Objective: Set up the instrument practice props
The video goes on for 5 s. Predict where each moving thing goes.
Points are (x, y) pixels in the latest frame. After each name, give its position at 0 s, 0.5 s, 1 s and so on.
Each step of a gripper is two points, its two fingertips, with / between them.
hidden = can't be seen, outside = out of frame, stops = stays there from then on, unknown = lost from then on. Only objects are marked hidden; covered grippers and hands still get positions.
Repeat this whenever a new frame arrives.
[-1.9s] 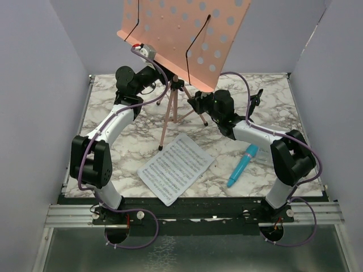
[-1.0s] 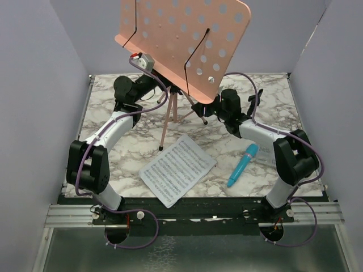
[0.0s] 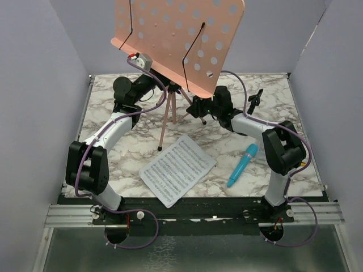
robot's left gripper: (175, 64)/(177, 66) (174, 63)/(176, 65) (173, 62)/(175, 63) (174, 62)/(176, 64) (176, 62)/(178, 64) (172, 60)/(182, 68) (166, 62)/(182, 75) (161, 76)/(177, 89) (154, 100)/(170, 108) (152, 118)/(168, 121) (152, 119)/(168, 121)
robot's right gripper: (188, 109)/(193, 106) (190, 106)/(195, 104) (190, 106)/(196, 103) (191, 107)/(200, 104) (195, 107)/(207, 103) (199, 105)/(212, 101) (202, 102)/(216, 96) (209, 104)/(224, 97) (218, 109)/(233, 100) (220, 103)/(234, 92) (215, 82)/(229, 74)

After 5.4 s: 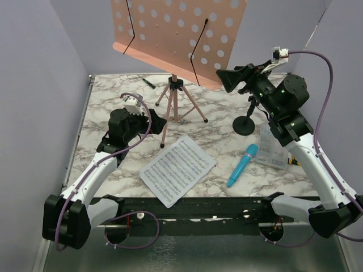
pink music stand: (178, 57) (178, 57) (180, 55) (179, 55) (177, 56) (175, 56) (171, 57) (163, 58) stops
robot's left gripper: (149, 118)/(166, 120) (148, 117)/(165, 120) (150, 117)/(166, 120) (161, 116)/(172, 120) (172, 104)/(177, 106) (176, 107)/(177, 107) (174, 108)/(176, 108) (173, 108)/(174, 109) (172, 108)/(174, 109) (169, 108)/(179, 110) (162, 104)/(178, 106)
robot's right gripper: (219, 69)/(235, 66) (223, 66)/(241, 65) (225, 61)/(245, 61) (225, 61)/(244, 60) (222, 63)/(242, 61) (221, 63)/(240, 60) (217, 61)/(237, 58) (215, 56)/(235, 53) (215, 55)/(235, 52) (222, 57)/(243, 52) (224, 74)/(245, 68)

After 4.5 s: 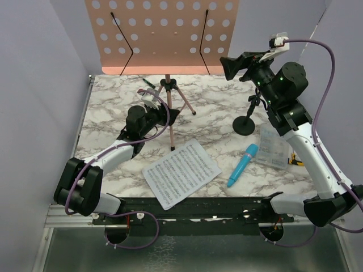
sheet music page: (181, 174) (181, 174) (181, 174) (181, 174) (181, 174) (181, 174) (182, 174) (188, 172) (190, 166) (190, 151) (190, 143)
robot's left gripper: (169, 108)/(179, 110) (163, 104)/(178, 106) (149, 122)/(165, 120) (143, 144)/(157, 137) (140, 163)/(156, 154) (136, 170)/(153, 162) (145, 170)/(156, 165) (154, 169)/(156, 168) (160, 162)/(160, 162) (168, 142)/(168, 142) (175, 139)/(175, 139)
robot's right gripper: (222, 57)/(243, 52) (224, 74)/(245, 68) (224, 110)/(242, 105) (219, 138)/(233, 138) (217, 145)/(231, 147) (215, 147)/(229, 150) (214, 145)/(229, 149) (214, 144)/(228, 147) (212, 143)/(225, 144) (210, 141)/(219, 133) (210, 142)/(214, 125)

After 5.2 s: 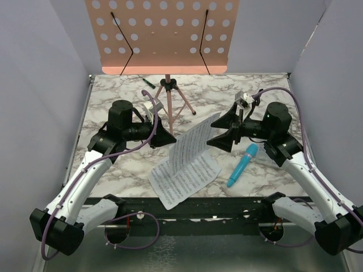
sheet music page: (192, 144) (187, 152) (187, 156) (192, 150) (188, 151) (192, 151) (195, 153) (199, 148) (203, 137) (203, 124) (200, 121)
robot's left gripper: (177, 140)/(177, 140) (178, 142)/(178, 142) (178, 143)/(178, 143) (177, 141)/(177, 141) (177, 141)/(177, 141) (177, 139)/(177, 139) (170, 128)/(180, 139) (155, 116)/(172, 126) (155, 130)/(171, 135) (169, 127)/(180, 132) (182, 122)/(184, 125)
robot's right gripper: (207, 142)/(210, 126) (187, 148)/(187, 130) (183, 147)/(184, 132) (186, 144)/(186, 136) (184, 146)/(184, 137) (184, 145)/(184, 142) (185, 142)/(185, 142) (193, 134)/(193, 134) (209, 125)/(209, 125) (217, 107)/(217, 107) (217, 104)/(217, 104)

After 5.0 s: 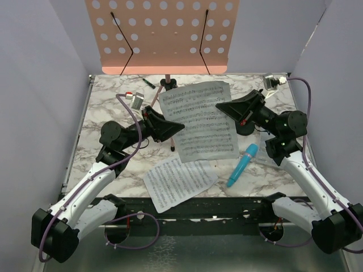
sheet music page: (200, 121) (201, 123) (198, 120) (194, 115) (191, 109) (193, 106) (197, 105) (196, 109) (194, 113) (192, 103) (189, 67)
robot's left gripper: (183, 121)/(184, 124) (190, 124)/(190, 124) (190, 124)/(190, 124) (187, 113)/(187, 113) (183, 106)/(183, 106) (182, 107)/(183, 108) (180, 112)/(186, 119) (186, 114)/(187, 115) (186, 117)/(186, 117) (185, 108)/(185, 108) (180, 72)/(180, 72)
robot's right gripper: (217, 104)/(217, 104) (218, 102)/(218, 102) (216, 107)/(217, 104) (220, 99)/(228, 91) (215, 96)/(221, 88) (214, 99)/(214, 99) (216, 100)/(216, 100) (215, 102)/(215, 102) (214, 104)/(217, 97) (217, 96)/(224, 87) (219, 75)/(227, 65)

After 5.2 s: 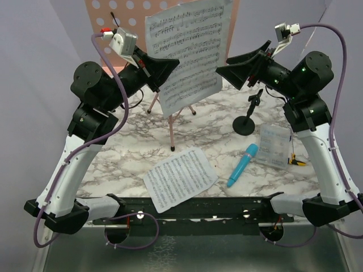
sheet music page: (188, 54) (164, 40) (153, 38) (157, 35) (161, 33) (161, 31) (162, 29) (167, 30) (174, 30) (182, 31) (188, 32)
robot's left gripper: (178, 59)/(178, 59) (153, 33)/(153, 33) (141, 32)/(141, 32) (143, 29)/(143, 29) (148, 30)/(148, 30) (149, 28)/(149, 28) (149, 26)/(149, 26) (153, 25)/(153, 25) (158, 24)/(158, 24) (168, 22)/(168, 22) (177, 23)/(177, 23)
robot's right gripper: (218, 68)/(227, 59) (214, 58)/(223, 52) (209, 54)/(215, 51) (201, 51)/(205, 50) (198, 47)/(200, 47) (198, 43)/(202, 43) (195, 43)/(196, 43) (196, 44)/(196, 44) (196, 45)/(196, 45) stops

